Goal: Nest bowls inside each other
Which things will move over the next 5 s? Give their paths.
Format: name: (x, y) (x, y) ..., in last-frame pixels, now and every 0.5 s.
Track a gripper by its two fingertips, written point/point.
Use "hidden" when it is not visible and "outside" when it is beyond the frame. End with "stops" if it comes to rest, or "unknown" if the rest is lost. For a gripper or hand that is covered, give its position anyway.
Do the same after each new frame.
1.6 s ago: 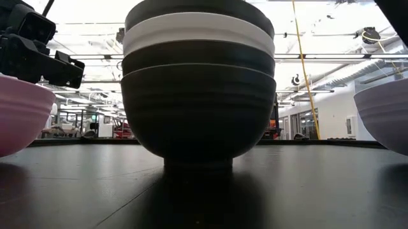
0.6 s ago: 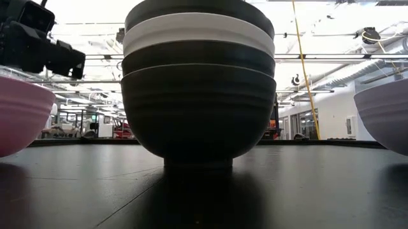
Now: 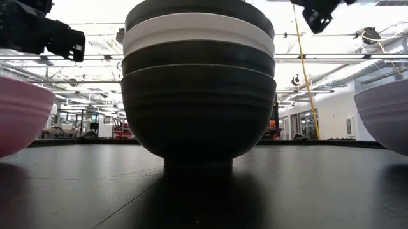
left gripper: (83, 37)/(84, 32) (83, 40)/(84, 35) (83, 42)/(84, 38) (82, 43)/(84, 40) (77, 39)/(84, 38) (74, 19)/(65, 14) (55, 41)/(41, 29) (28, 74)/(16, 59) (8, 97)/(0, 82) (3, 103)/(0, 90) (0, 108)/(0, 99)
right gripper: (290, 1)/(301, 0) (307, 22)/(318, 18) (324, 43)/(335, 37) (335, 52)/(346, 44) (334, 37)/(346, 30) (333, 34)/(346, 25) stops

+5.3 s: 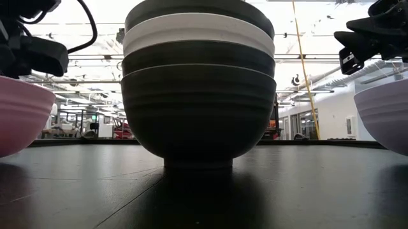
pink bowl: (0, 117) (0, 93) (17, 45) (33, 10) (62, 0) (102, 0) (129, 0) (157, 0) (178, 2) (185, 9) (190, 17)
left gripper: (0, 109)/(0, 105) (0, 95)/(0, 95) (8, 44)/(2, 44) (22, 8)/(12, 8) (35, 0)/(25, 0) outside outside outside outside outside outside

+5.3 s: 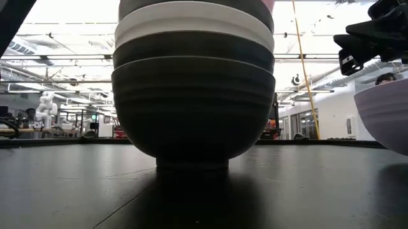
pink bowl: (199, 22) (206, 37) (208, 52) (199, 60) (199, 68) (199, 71) (198, 71) (198, 72) (197, 72) (194, 71) (191, 71)
black bowl: (193, 111) (203, 117) (208, 122) (198, 124) (197, 125) (197, 126) (197, 125) (196, 125) (195, 125) (192, 125) (190, 125)
black bowl: (194, 88) (204, 97) (208, 105) (198, 110) (197, 113) (197, 114) (197, 114) (196, 114) (195, 114) (192, 113) (190, 113)
white bowl: (194, 64) (204, 76) (208, 88) (198, 94) (197, 99) (197, 100) (197, 100) (196, 100) (196, 100) (192, 98) (190, 98)
black bowl: (196, 44) (205, 58) (208, 71) (199, 79) (198, 85) (198, 87) (198, 87) (197, 88) (196, 89) (193, 87) (191, 86)
left gripper: outside outside (194, 50)/(187, 47) (189, 59)/(182, 55) (190, 67)/(184, 65) (191, 71)/(184, 69) (189, 71)/(183, 68) (190, 72)/(180, 69) (191, 74)/(177, 71) (190, 71)/(173, 68) outside

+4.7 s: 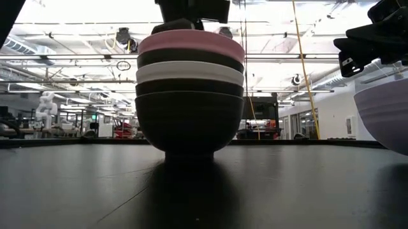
left gripper: (189, 69)/(171, 66) outside outside outside (145, 0)/(137, 0) (115, 12)/(107, 11) (109, 41)/(102, 37) (100, 64)/(94, 60) (95, 76)/(90, 73) (95, 82)/(90, 78) (97, 86)/(93, 80)
right gripper: (333, 41)/(346, 32) (333, 42)/(346, 33) (333, 42)/(346, 33) (333, 40)/(345, 31) (332, 39)/(344, 30) (330, 40)/(342, 30) (330, 35)/(342, 25) (328, 35)/(338, 26) (325, 30)/(334, 21) (330, 13)/(340, 6) (338, 4)/(350, 2)

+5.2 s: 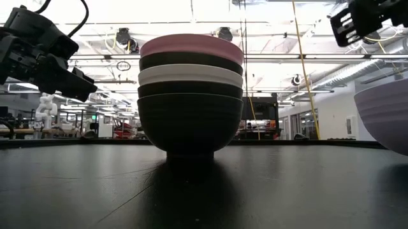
lavender bowl: (407, 117) (407, 117) (407, 117) (407, 106) (407, 110) (407, 114) (406, 98) (383, 55) (331, 8) (300, 0) (271, 1)
right gripper: (341, 0)/(354, 0) (359, 27)/(373, 22) (394, 84)/(403, 74) (407, 99)/(407, 91) (407, 100)/(407, 92) (407, 106)/(407, 99) (407, 95)/(407, 92) (391, 50)/(394, 49) (349, 0)/(358, 0) (316, 0)/(323, 0) (285, 0)/(292, 0)

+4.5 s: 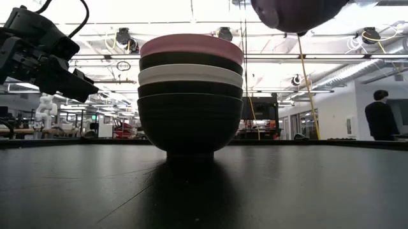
pink bowl: (191, 73) (191, 73) (191, 73) (191, 73) (191, 73) (193, 73) (202, 70) (208, 68) (202, 81) (209, 82) (210, 80)
lavender bowl: (300, 0) (271, 1) (241, 2) (217, 6) (205, 17) (199, 33) (205, 50) (210, 49) (204, 63) (210, 65) (212, 62)
black bowl: (190, 125) (190, 125) (190, 125) (190, 125) (190, 125) (191, 125) (200, 123) (207, 122) (201, 126) (208, 126) (210, 126)
black bowl: (190, 113) (190, 113) (190, 113) (190, 113) (190, 113) (192, 113) (200, 111) (207, 110) (201, 116) (208, 116) (210, 116)
white bowl: (191, 99) (191, 99) (191, 99) (191, 99) (191, 99) (192, 99) (201, 96) (207, 95) (202, 103) (208, 103) (210, 102)
black bowl: (191, 88) (191, 88) (191, 88) (191, 88) (191, 88) (193, 87) (202, 85) (208, 84) (202, 93) (208, 94) (210, 92)
right gripper: (316, 0)/(323, 0) (285, 0)/(292, 0) (254, 0)/(261, 0) (227, 0)/(234, 0) (214, 11)/(221, 10) (206, 27)/(213, 25) (207, 45)/(214, 43) (209, 44)/(216, 42) (206, 59)/(213, 58) (210, 62)/(218, 61) (210, 60)/(221, 59)

